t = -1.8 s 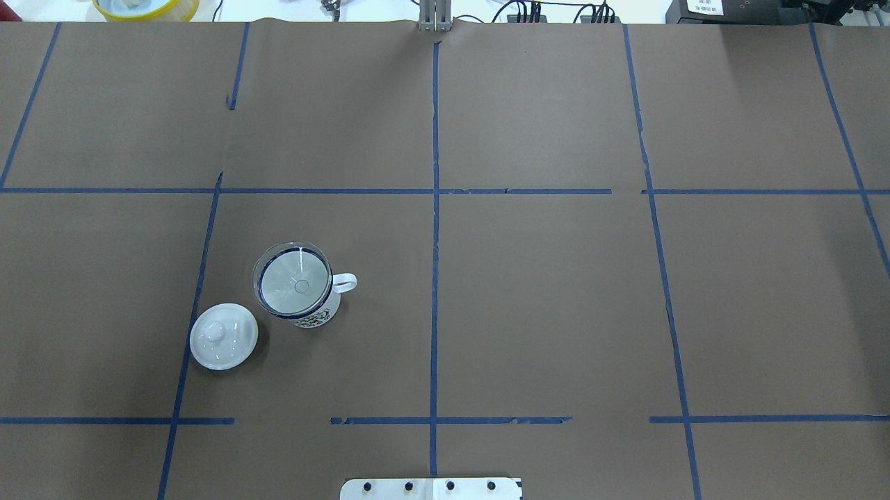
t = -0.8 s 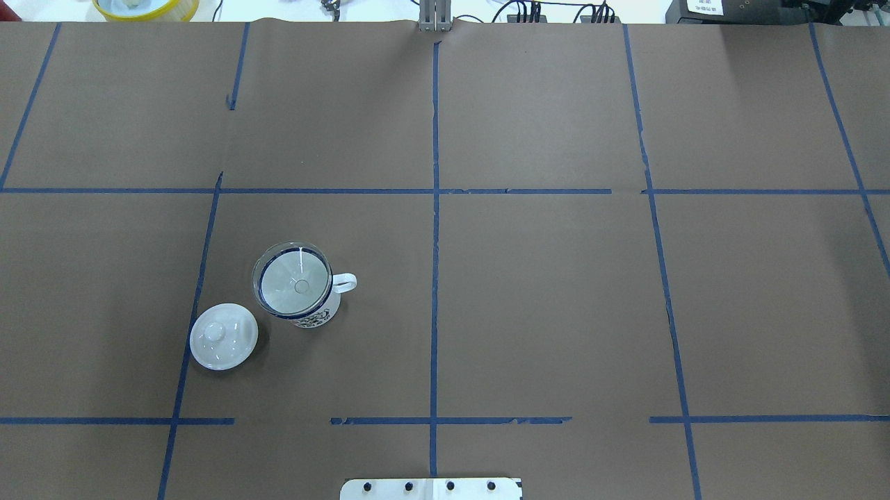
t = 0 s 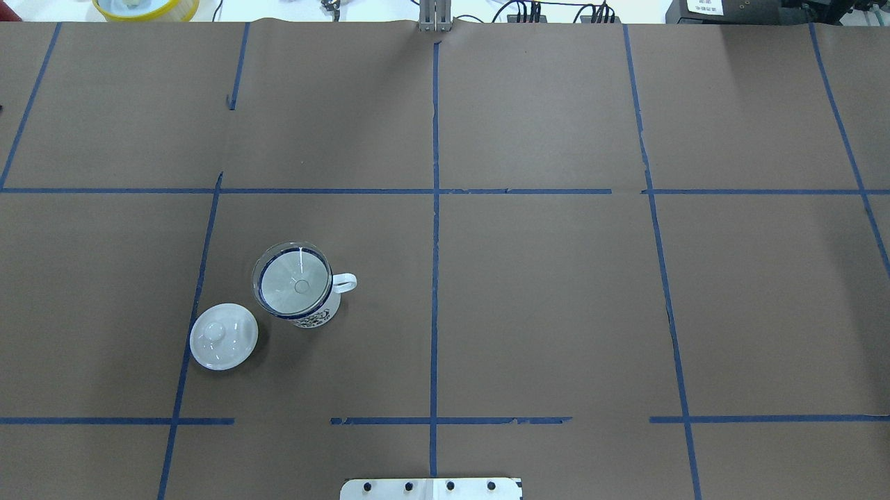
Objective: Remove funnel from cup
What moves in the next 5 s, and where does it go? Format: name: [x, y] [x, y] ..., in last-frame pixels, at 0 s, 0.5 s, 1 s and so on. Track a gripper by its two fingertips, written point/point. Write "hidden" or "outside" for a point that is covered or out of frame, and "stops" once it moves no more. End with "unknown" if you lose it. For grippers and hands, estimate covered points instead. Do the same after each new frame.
clear glass funnel: [293, 281] [293, 281] [293, 281] [293, 281] [293, 281] [284, 278] [274, 261] [288, 190] [297, 137] [284, 133] [281, 135]
robot's left gripper: outside [125, 167]/[175, 172] [249, 226]/[306, 221] [290, 270]/[347, 263] [312, 276]/[353, 271] [327, 275]/[329, 275] [305, 254]/[308, 254] [315, 157]/[317, 155] [310, 99]/[311, 98] [290, 102]/[291, 101] [287, 110]/[288, 106]

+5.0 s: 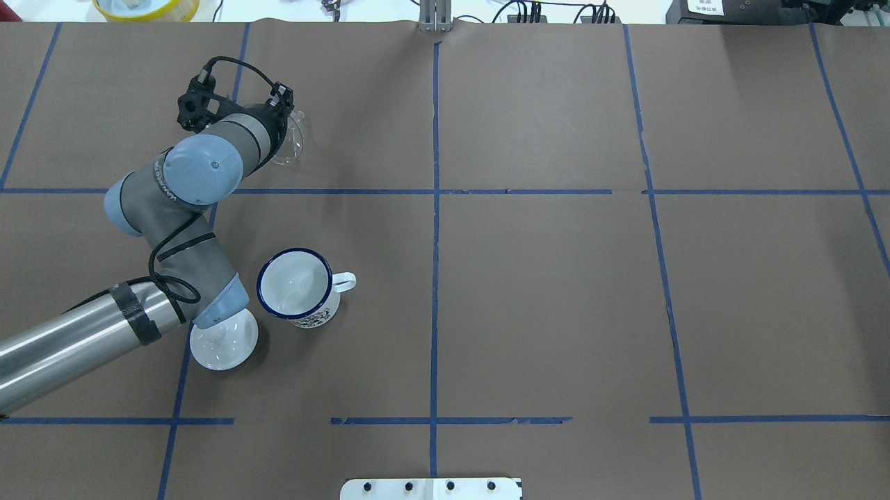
robot's left gripper: [287, 109]/[288, 106] [286, 108]/[305, 79] [275, 116]/[304, 78] [200, 136]/[247, 112] [150, 180]/[212, 174] [170, 283]/[231, 283] [188, 320]/[243, 322] [196, 321]/[241, 323] [198, 322]/[238, 324] [198, 323]/[235, 325] [194, 326]/[228, 328]

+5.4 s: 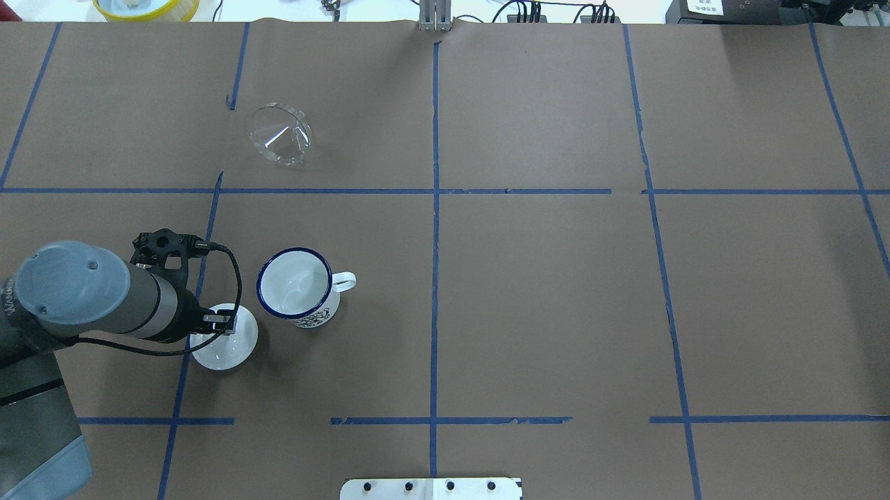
white lid with knob: [224, 336] [224, 336] [224, 336] [224, 336] [205, 323] [217, 299] [258, 272] [285, 280] [289, 286] stops
robot's left gripper: [197, 327]/[228, 329] [198, 328]/[229, 329] [201, 329]/[229, 330] [204, 331]/[228, 332] [200, 325]/[221, 327] [162, 293]/[185, 294] [235, 262]/[260, 261] [267, 272]/[291, 269] [271, 279]/[295, 276] stops

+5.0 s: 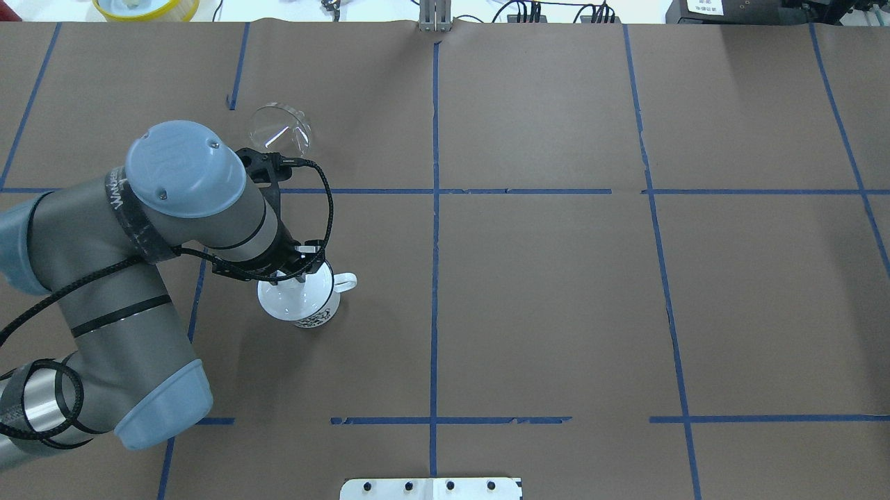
robot's left gripper: [277, 279]/[301, 276] [275, 279]/[298, 276] [274, 279]/[297, 277] [275, 279]/[298, 277] [254, 278]/[313, 273] [220, 253]/[281, 257] [61, 190]/[118, 209] outside outside outside outside

